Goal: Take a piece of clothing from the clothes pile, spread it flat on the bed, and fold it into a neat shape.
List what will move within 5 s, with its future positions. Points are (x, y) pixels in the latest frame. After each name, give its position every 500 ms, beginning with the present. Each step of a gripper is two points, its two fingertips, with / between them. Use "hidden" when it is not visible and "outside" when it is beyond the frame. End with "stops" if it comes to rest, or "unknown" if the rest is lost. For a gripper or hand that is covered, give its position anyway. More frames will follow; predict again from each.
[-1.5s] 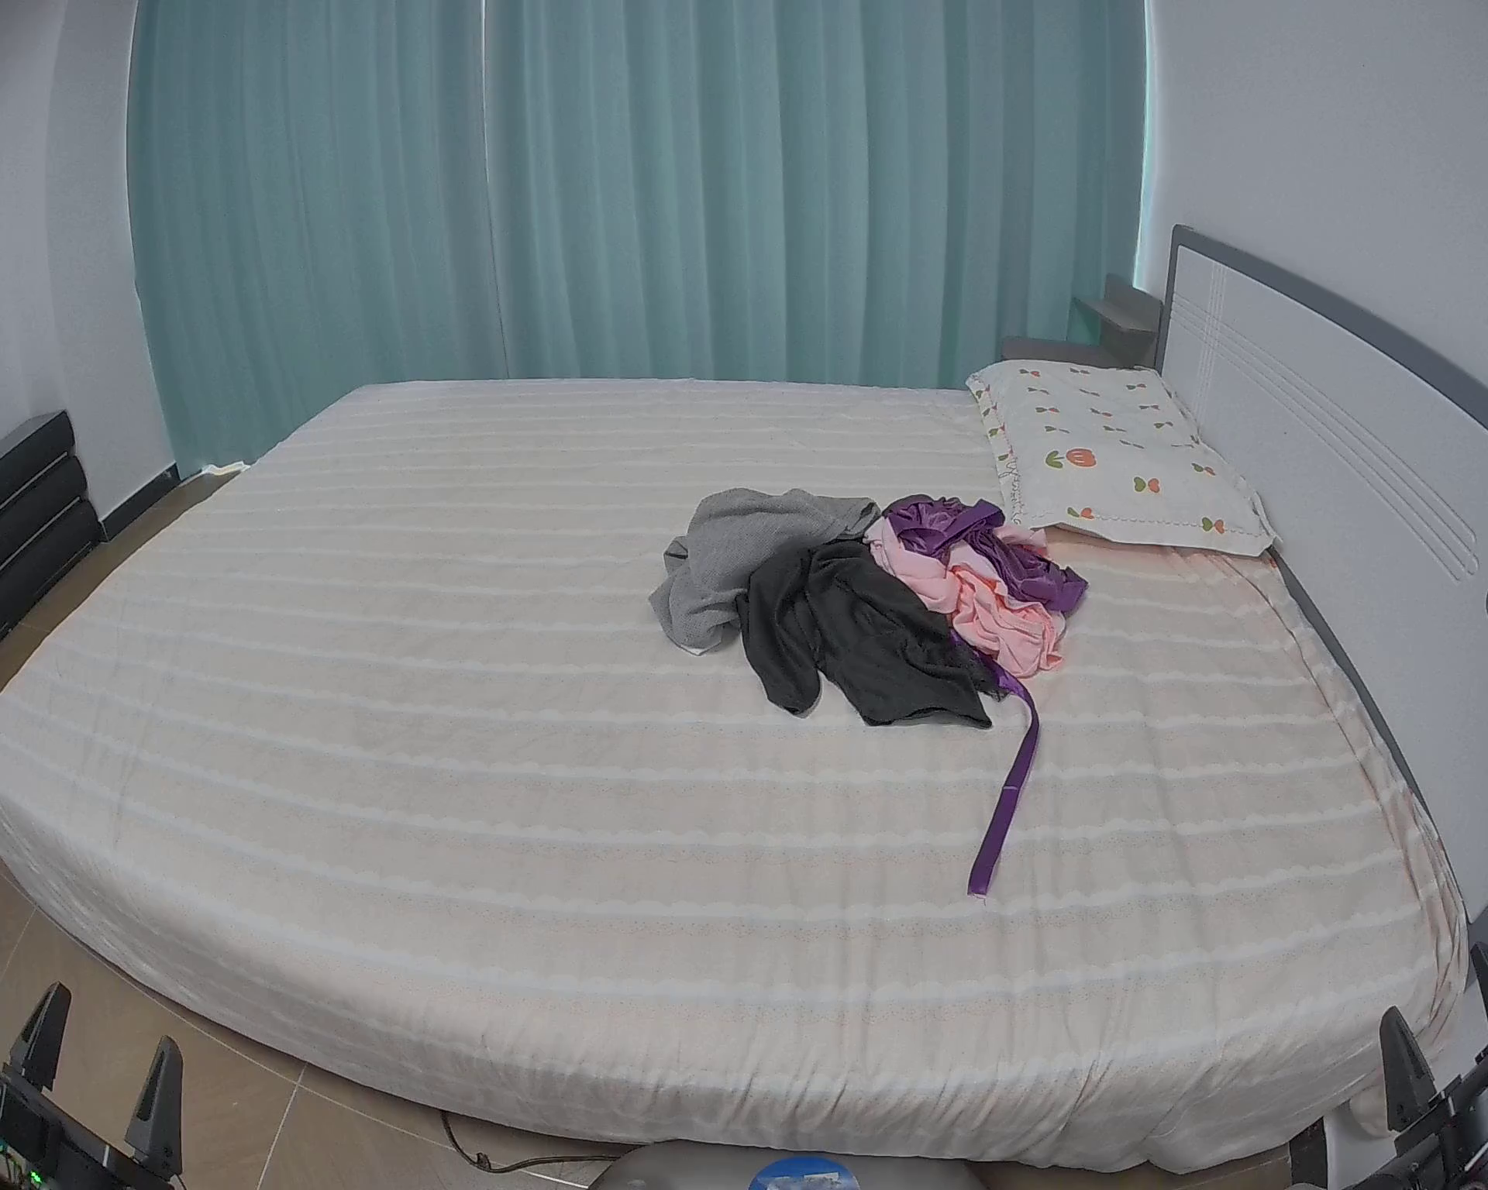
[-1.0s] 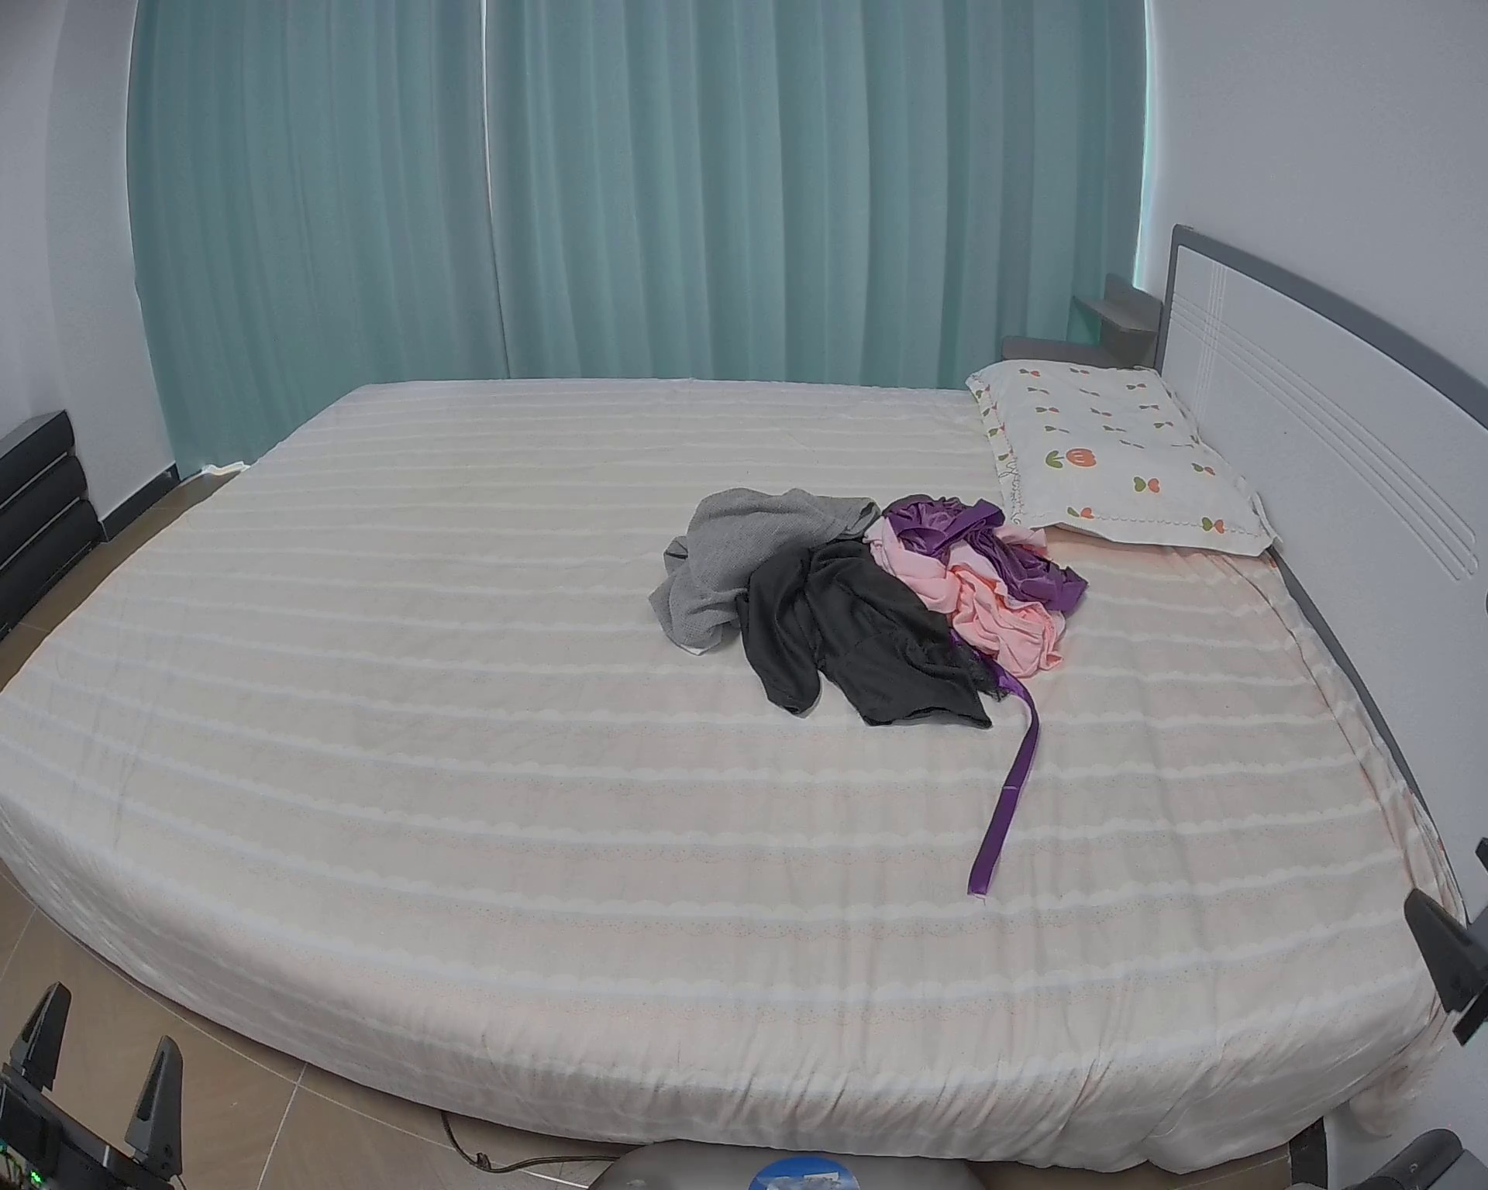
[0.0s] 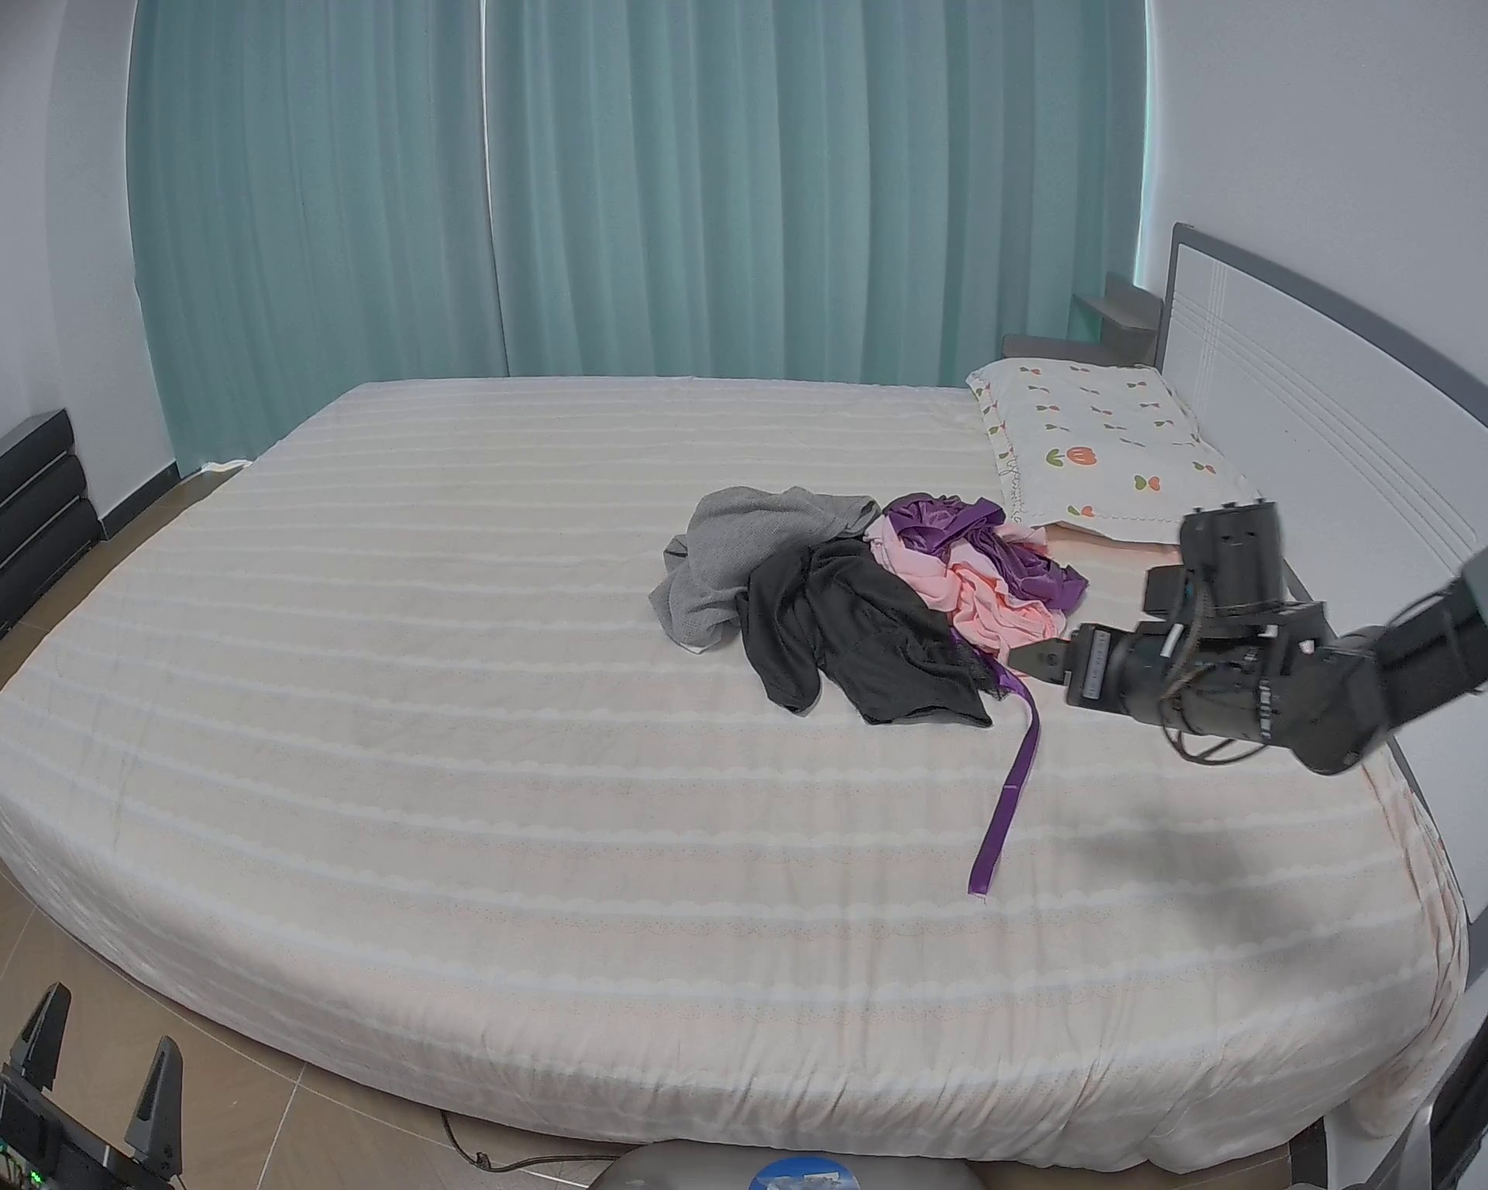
black T-shirt: (863, 632) (863, 632) (863, 632) (863, 632) (863, 632) (873, 650) (884, 667) (911, 682) (1000, 685) (1028, 691) (1024, 698)
robot's left gripper: (68, 989)/(171, 1042) (68, 990)/(171, 1042) (68, 990)/(171, 1042) (68, 989)/(171, 1042) (68, 990)/(171, 1042) (68, 990)/(171, 1042) (68, 990)/(171, 1042) (69, 989)/(172, 1044) (49, 955)/(141, 1015) (154, 884)/(248, 953) (351, 877)/(465, 938)
robot's right gripper: (1015, 662)/(1112, 683) (898, 672)/(985, 708) (904, 704)/(983, 744) (920, 679)/(992, 722) (954, 697)/(965, 705) (953, 726)/(956, 729) (988, 792)/(992, 795) (1087, 698)/(1091, 701) (1170, 501)/(1171, 506) (1170, 462)/(1171, 468) (1154, 474)/(1155, 480)

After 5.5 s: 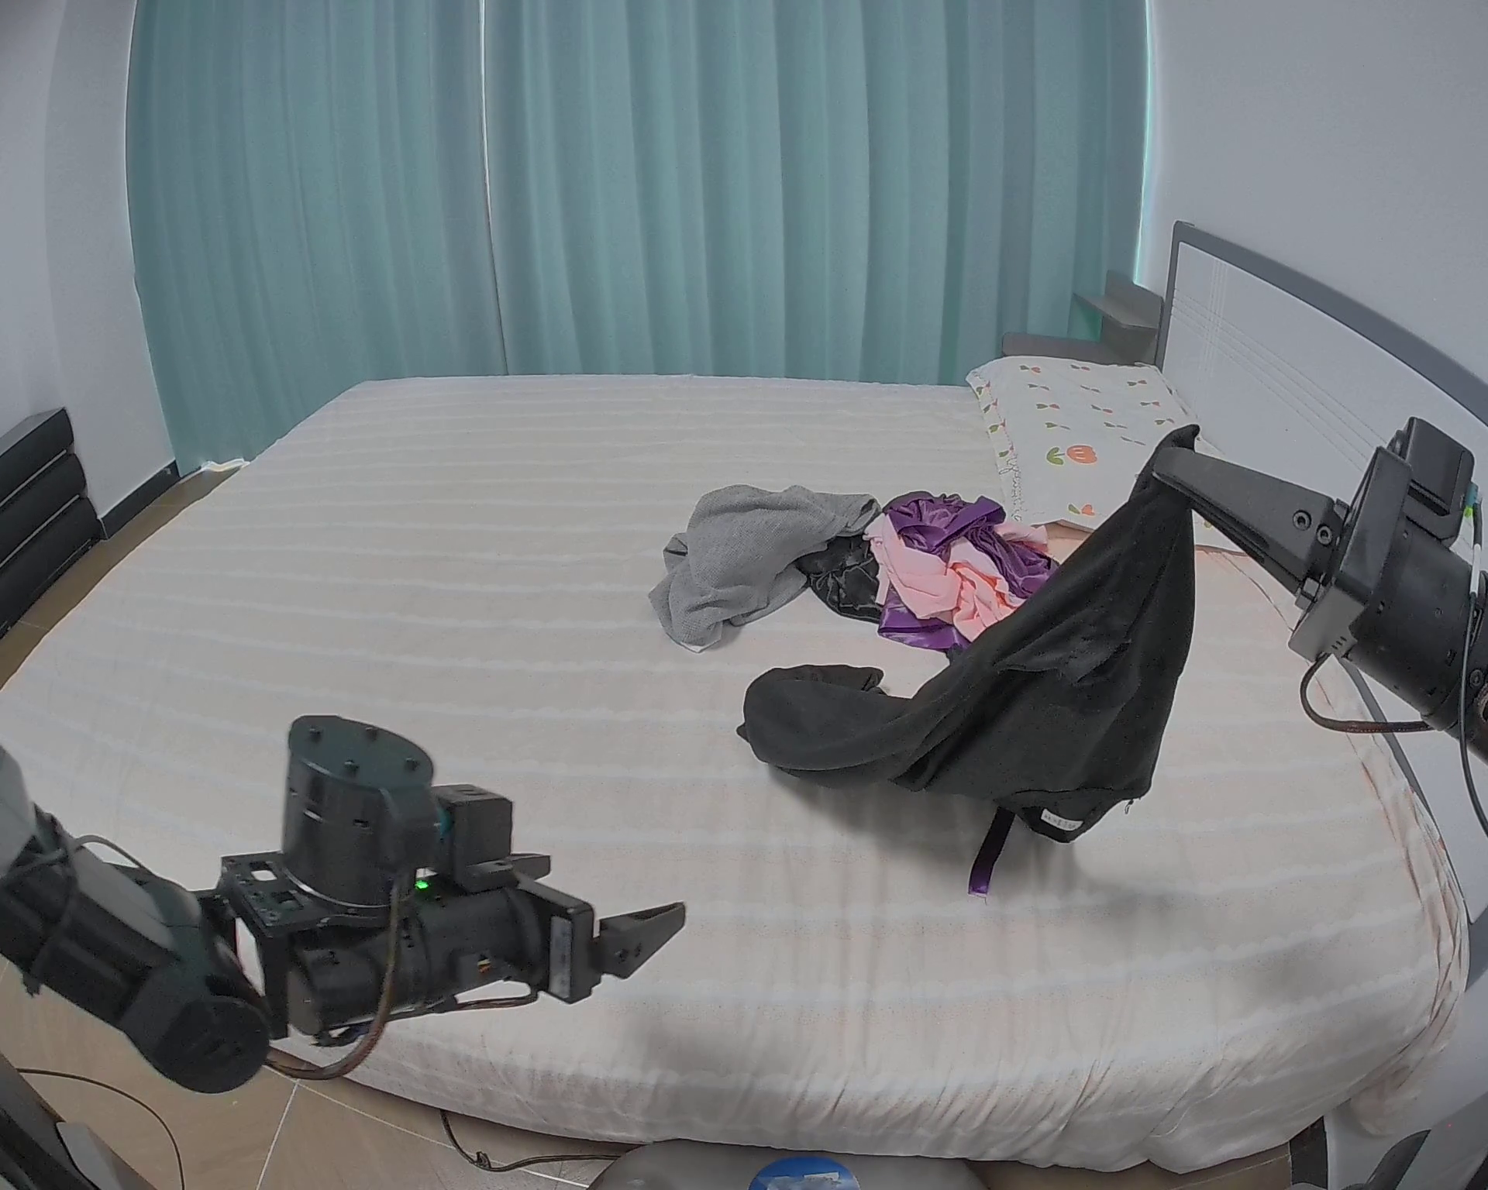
black T-shirt: (1030, 695) (1042, 679) (1023, 669) (1025, 669) (1030, 662) (1051, 655) (1056, 668) (1034, 703) (997, 753) (927, 798) (856, 844)
robot's left gripper: (544, 866)/(674, 913) (695, 780)/(832, 781) (779, 715)/(914, 704) (763, 728)/(901, 713) (792, 707)/(934, 691) (759, 670)/(879, 627) (748, 714)/(854, 677) (735, 752)/(790, 739) (708, 717)/(716, 714) (657, 640)/(666, 634) (624, 732)/(633, 726)
robot's right gripper: (1164, 464)/(1165, 469) (1157, 399)/(1157, 406) (1098, 382)/(1099, 388) (1108, 356)/(1109, 363) (1107, 345)/(1107, 353) (1192, 243)/(1191, 251) (1188, 222)/(1188, 230) (1161, 272)/(1162, 279) (1132, 378)/(1134, 383) (1103, 422)/(1105, 427) (1064, 598)/(1067, 602)

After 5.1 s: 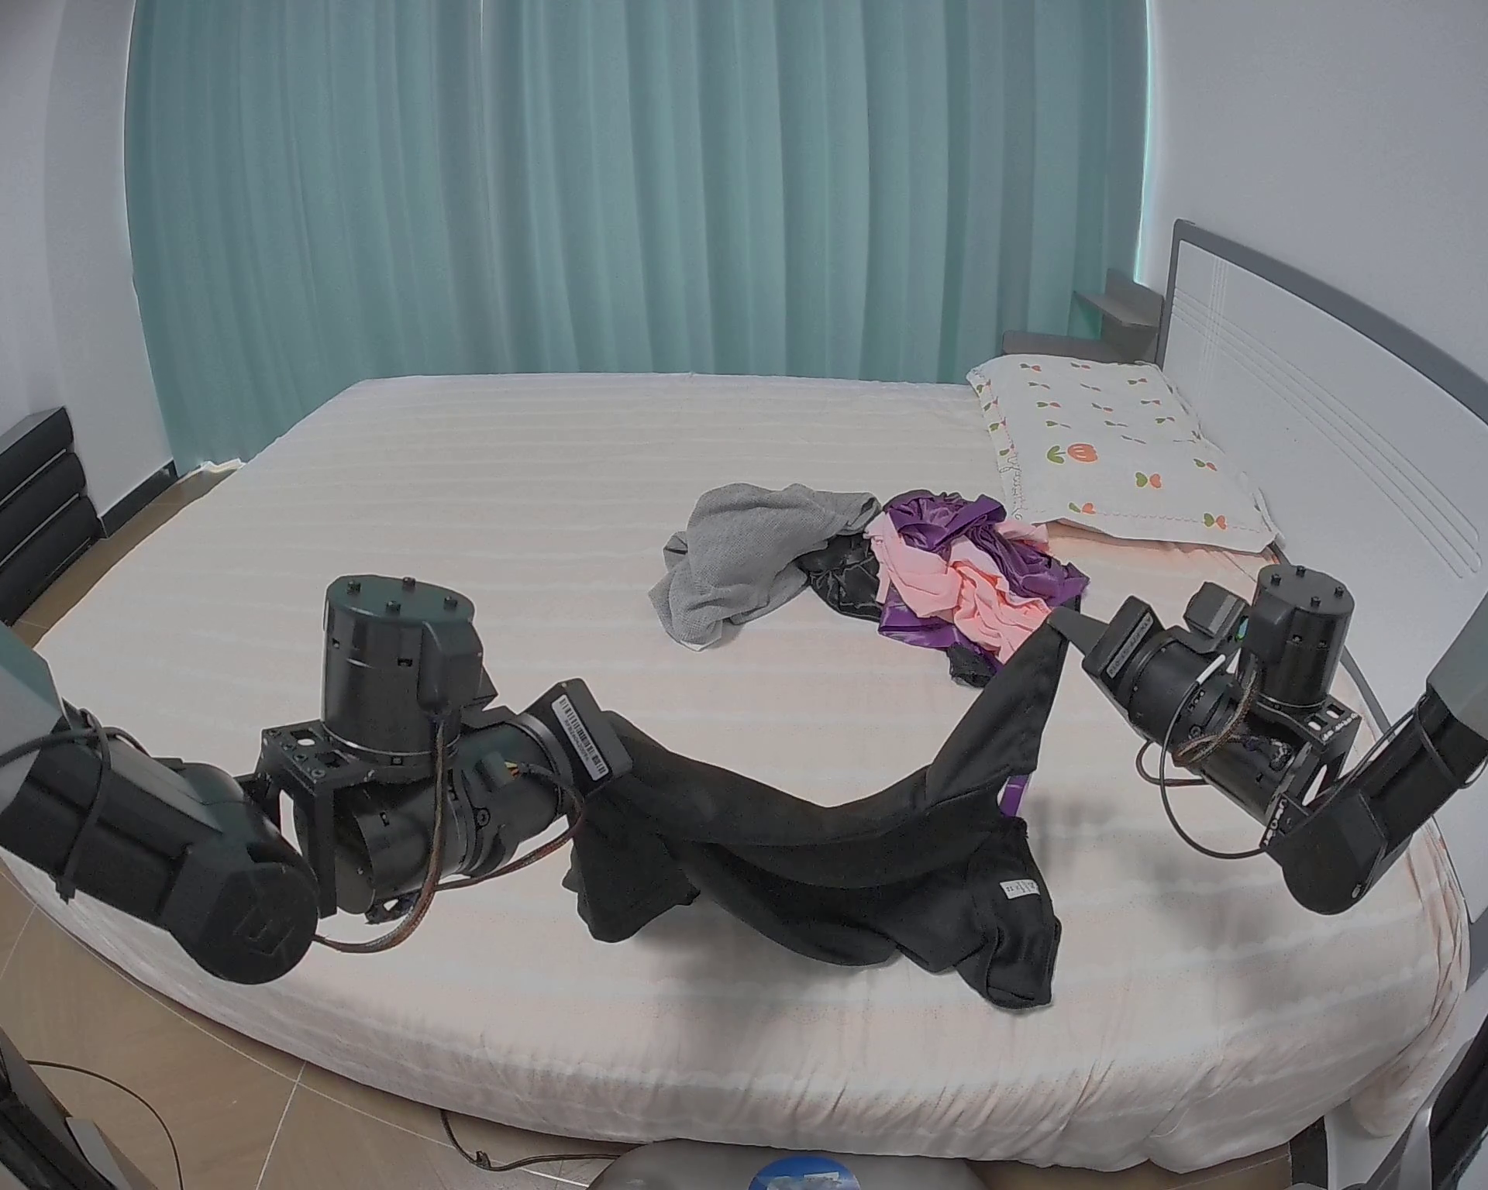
black T-shirt: (842, 853) (816, 844) (793, 830) (804, 826) (816, 823) (800, 813) (792, 811) (788, 808) (786, 795) (812, 721) (833, 688)
robot's left gripper: (618, 742)/(627, 736) (589, 780)/(597, 774) (555, 760)/(562, 753) (530, 732)/(536, 725) (525, 716)/(531, 708) (502, 691)/(508, 684) (495, 684)/(501, 676) (485, 688)/(491, 680) (488, 702)/(494, 694) (477, 670)/(484, 662) (504, 547)/(511, 537)
robot's right gripper: (1057, 619)/(1060, 623) (1042, 646)/(1045, 650) (1038, 661)/(1041, 665) (1052, 655)/(1056, 659) (1067, 613)/(1070, 616) (1065, 596)/(1068, 600) (1063, 601)/(1067, 604) (1071, 600)/(1075, 604) (1100, 591)/(1103, 595) (1214, 470)/(1216, 475) (1221, 313)/(1224, 319)

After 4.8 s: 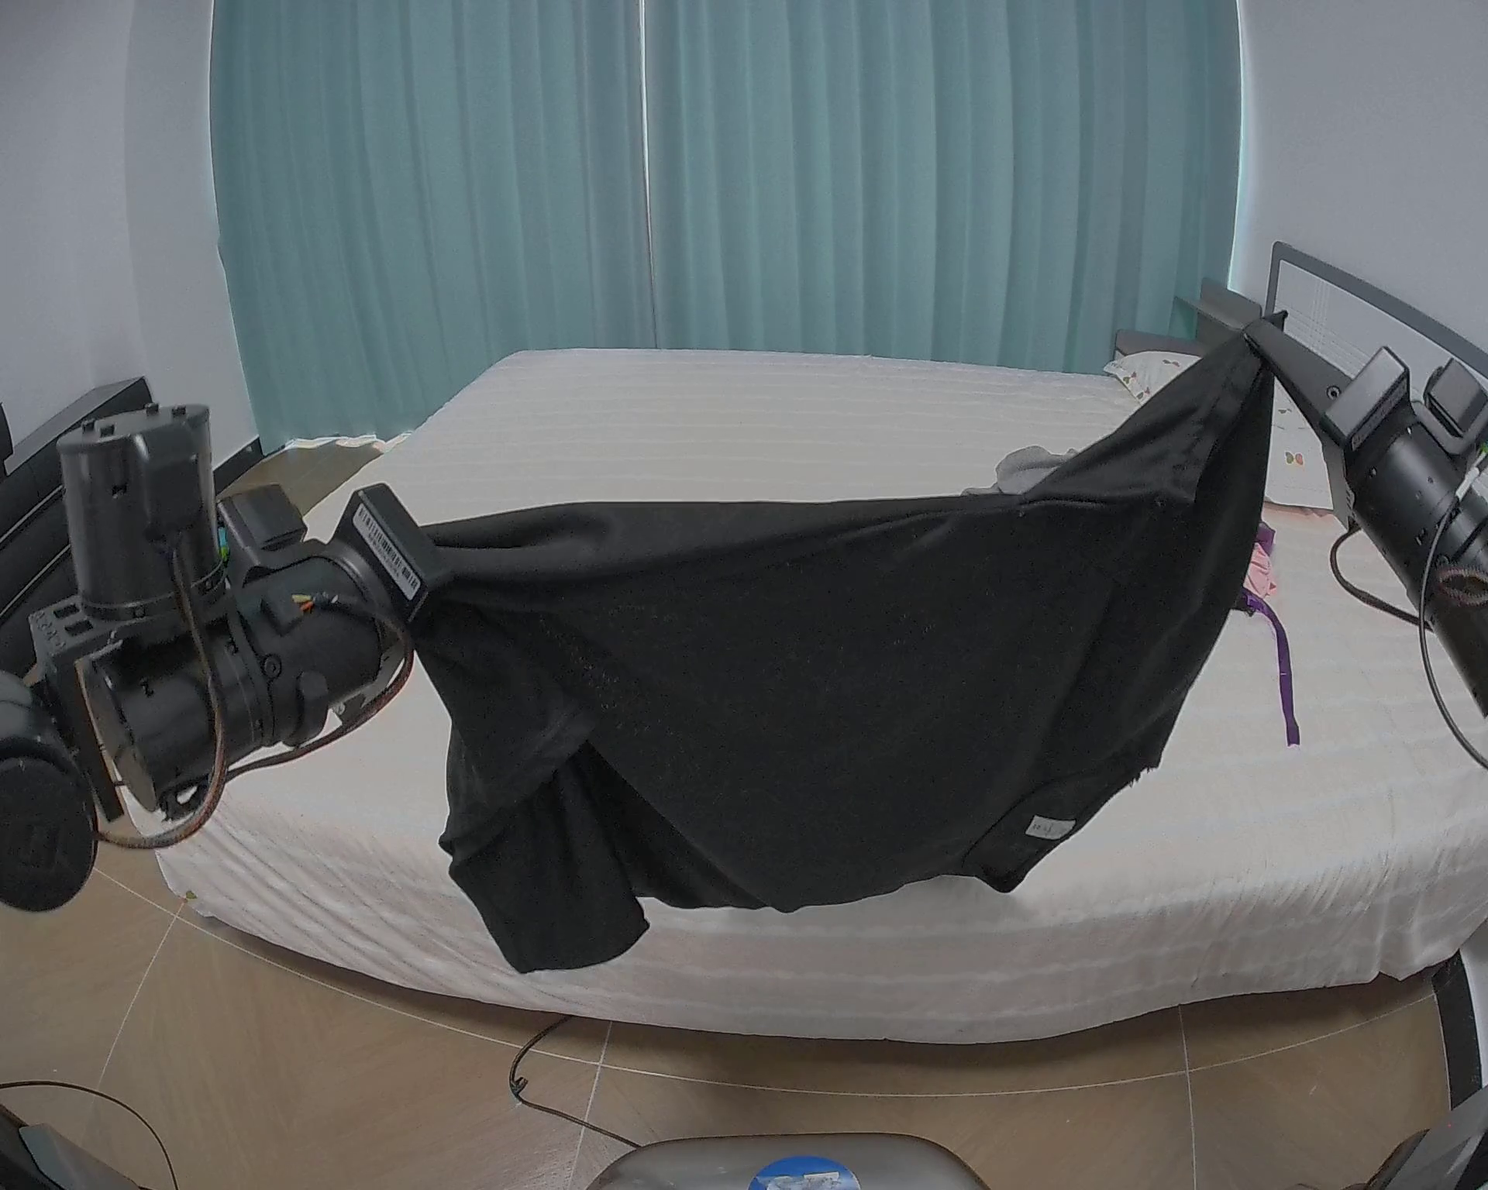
black T-shirt: (828, 676) (842, 704) (823, 783) (813, 847) (803, 898) (790, 892) (790, 901) stops
robot's left gripper: (481, 565)/(487, 556) (533, 553)/(540, 544) (569, 595)/(576, 588) (599, 675)/(605, 668) (558, 785)/(626, 708) (515, 723)/(568, 633) (506, 813)/(577, 738) (490, 894)/(580, 841) (446, 914)/(542, 871) (443, 842)/(511, 755) (450, 819)/(492, 721)
robot's right gripper: (1255, 335)/(1257, 341) (1145, 326)/(1148, 331) (1047, 408)/(1051, 412) (985, 545)/(990, 548) (951, 647)/(1024, 688) (970, 696)/(1033, 753) (957, 726)/(1022, 781) (952, 735)/(1018, 788) (941, 748)/(1009, 800) (935, 742)/(1007, 784) (911, 734)/(981, 764)

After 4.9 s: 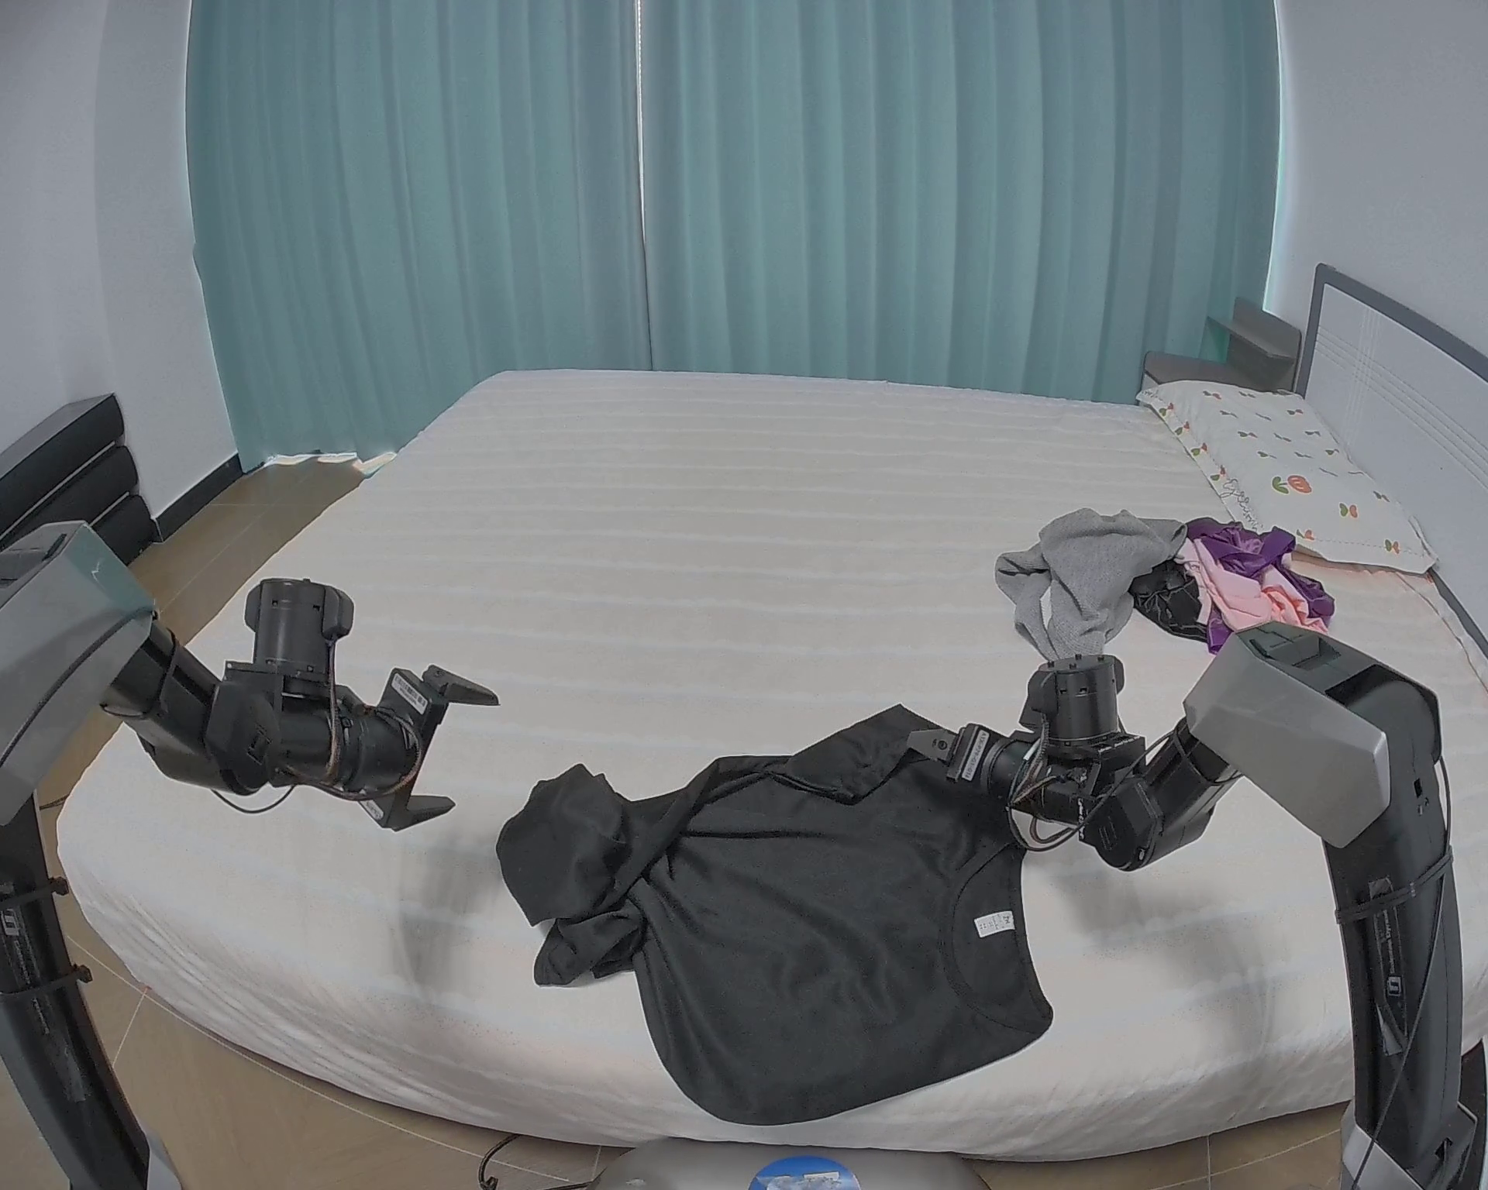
black T-shirt: (790, 911) (790, 911) (790, 911) (789, 909) (793, 901) (804, 887) (815, 876) (796, 837) (777, 802) (777, 823) (777, 832)
robot's left gripper: (452, 802)/(495, 704) (459, 840)/(502, 744) (473, 838)/(519, 747) (475, 842)/(522, 751) (477, 843)/(527, 756) (519, 845)/(582, 767) (575, 840)/(579, 837) (546, 699)/(550, 695) (470, 637)/(473, 633) (460, 721)/(510, 647) (444, 793)/(499, 711)
robot's right gripper: (916, 742)/(989, 774) (950, 731)/(954, 733) (985, 703)/(1003, 713) (925, 745)/(957, 759) (1017, 683)/(1021, 685) (1045, 688)/(1049, 690) (1036, 692)/(1040, 694) (1052, 673)/(1056, 675) (1072, 642)/(1075, 644) (1018, 656)/(1082, 699) (1039, 735)/(1104, 782)

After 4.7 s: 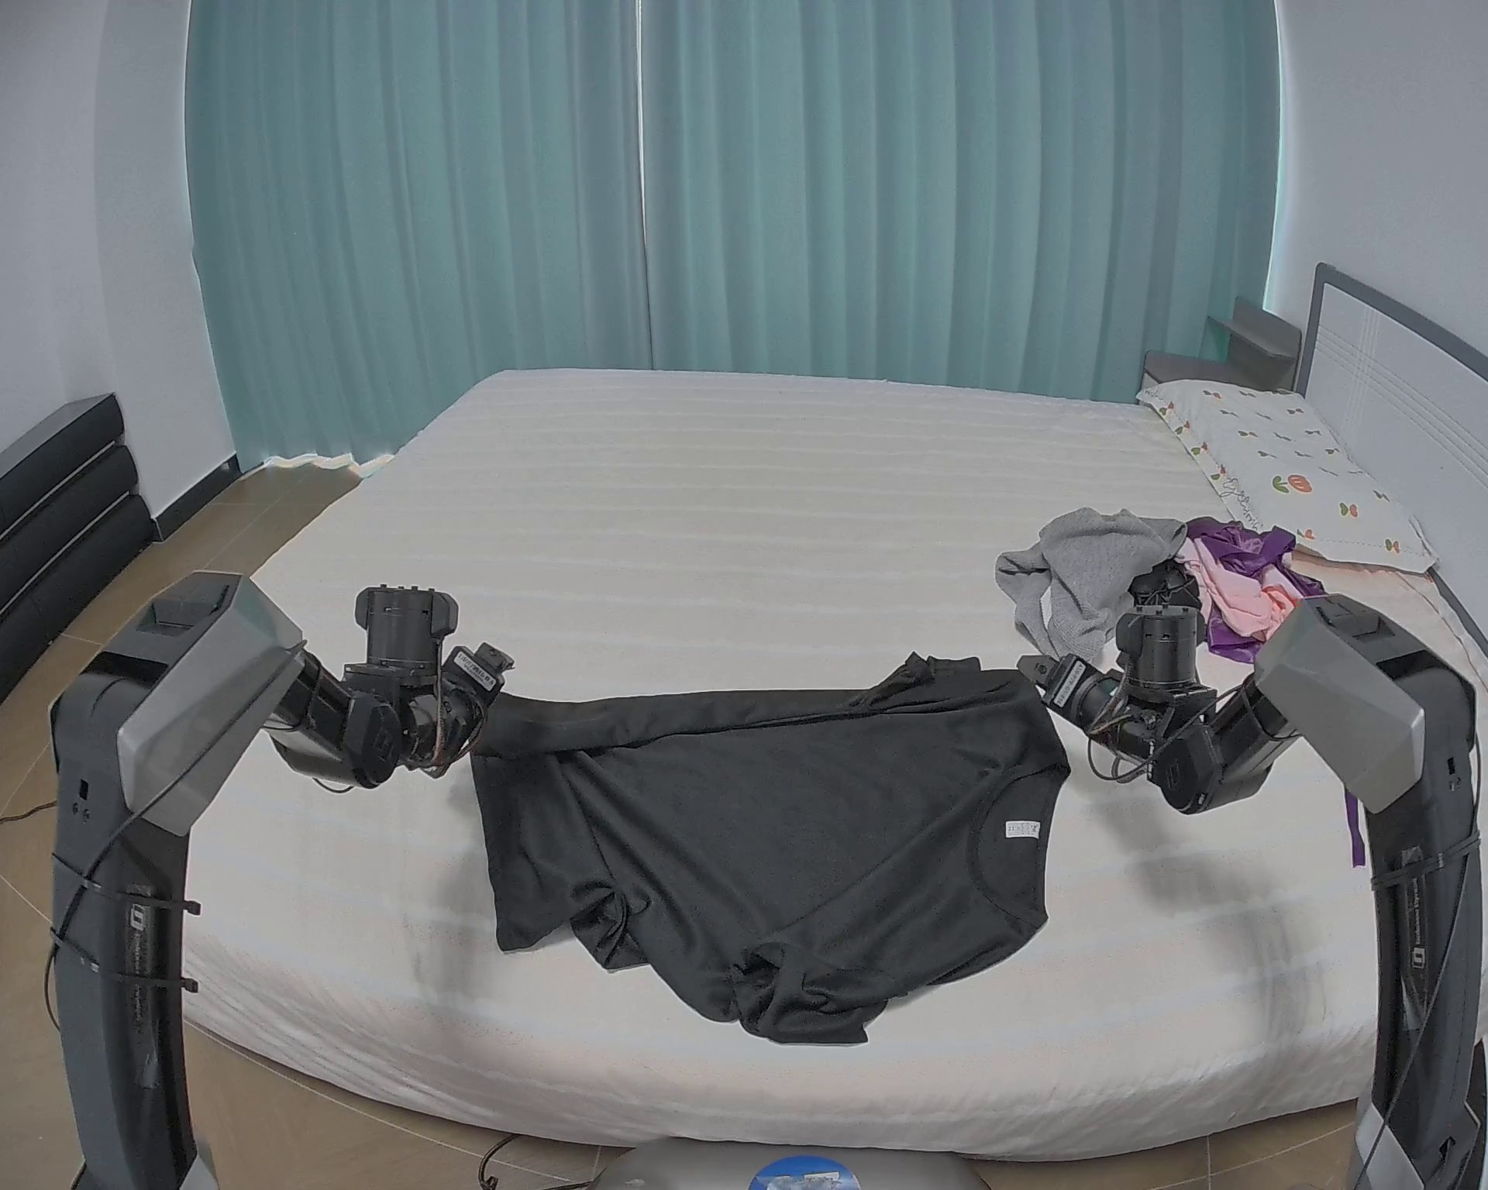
robot's left gripper: (454, 743)/(507, 667) (443, 850)/(500, 765) (474, 916)/(531, 826) (472, 934)/(530, 845) (472, 934)/(530, 846) (475, 942)/(539, 860) (491, 940)/(570, 876) (505, 933)/(509, 929) (433, 935)/(438, 931) (401, 881)/(405, 877) (405, 882)/(409, 878)
robot's right gripper: (1026, 666)/(1091, 711) (1047, 788)/(1113, 836) (1006, 882)/(1079, 922) (972, 897)/(1047, 937) (1001, 921)/(1011, 925) (1081, 880)/(1085, 881) (1095, 872)/(1099, 874) (1096, 875)/(1100, 876) (1104, 864)/(1108, 866) (1089, 791)/(1093, 792) (1024, 771)/(1093, 801)

